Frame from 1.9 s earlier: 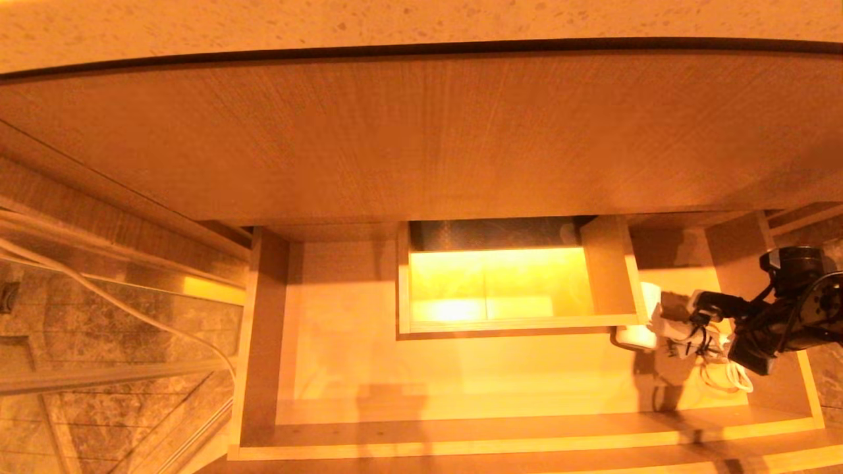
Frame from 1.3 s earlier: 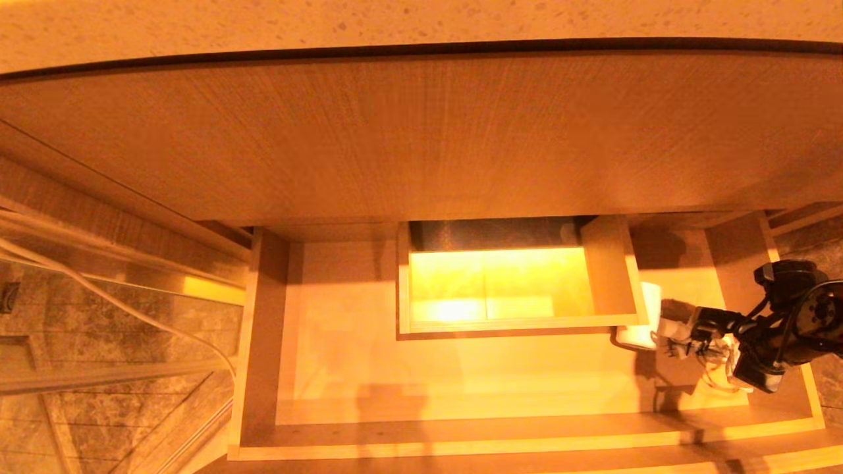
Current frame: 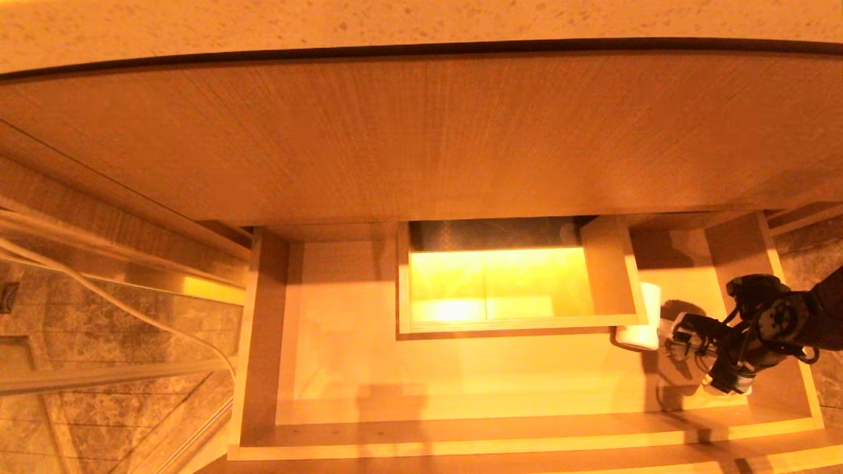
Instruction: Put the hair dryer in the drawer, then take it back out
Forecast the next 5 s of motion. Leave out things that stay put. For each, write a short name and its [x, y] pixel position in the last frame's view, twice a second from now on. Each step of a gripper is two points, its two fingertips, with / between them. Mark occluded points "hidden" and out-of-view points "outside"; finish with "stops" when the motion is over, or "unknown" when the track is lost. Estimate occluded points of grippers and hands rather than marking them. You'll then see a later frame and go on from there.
white hair dryer: [664, 328] [665, 330] [665, 329] [664, 326] [663, 320] [663, 313] [676, 305] [702, 315] [726, 319] [764, 312] [798, 306]
robot's right gripper: [705, 396]/[726, 354] [706, 396]/[722, 363] [712, 378]/[715, 372] [717, 361]/[720, 355] [727, 342]/[730, 336] [738, 333]/[742, 327] [759, 329]/[762, 322] [785, 328]/[789, 320] [827, 331]/[832, 322] outside outside

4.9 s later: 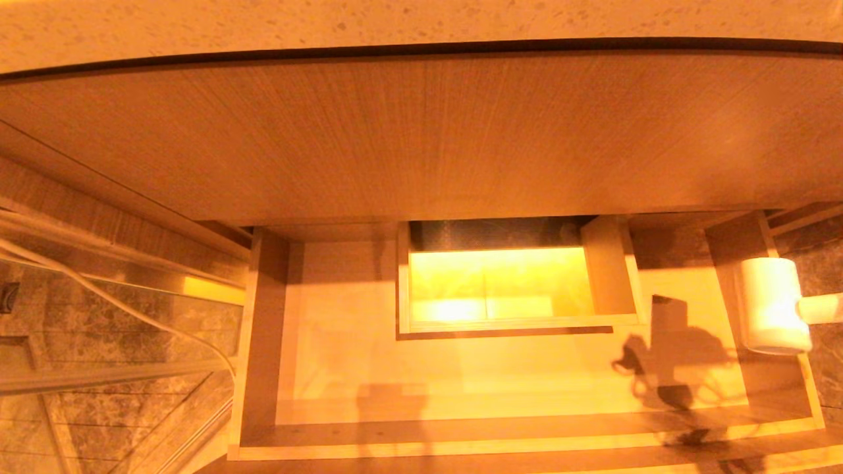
white hair dryer: [794, 308] [822, 296] [839, 273] hidden hidden [842, 200] [842, 215] hidden hidden hidden hidden

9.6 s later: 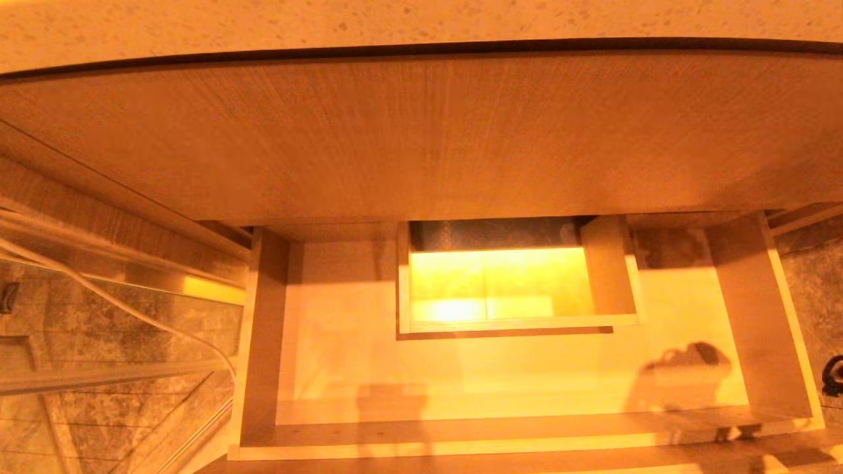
wooden drawer: [523, 346] [523, 346] [523, 346] [523, 346] [523, 341] [522, 331] [522, 329] [523, 340] [523, 346] [523, 346] [521, 326]

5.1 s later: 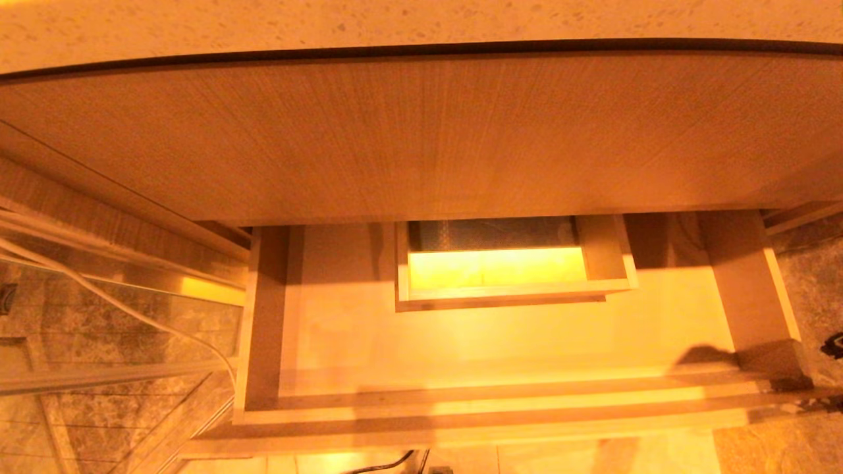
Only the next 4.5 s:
wooden drawer: [520, 317] [514, 247] [513, 236] [512, 230] stops
robot's right gripper: [839, 414]/[841, 413] [799, 327]/[801, 327] [830, 347]/[831, 346] outside outside [841, 399]/[842, 398] outside outside outside outside

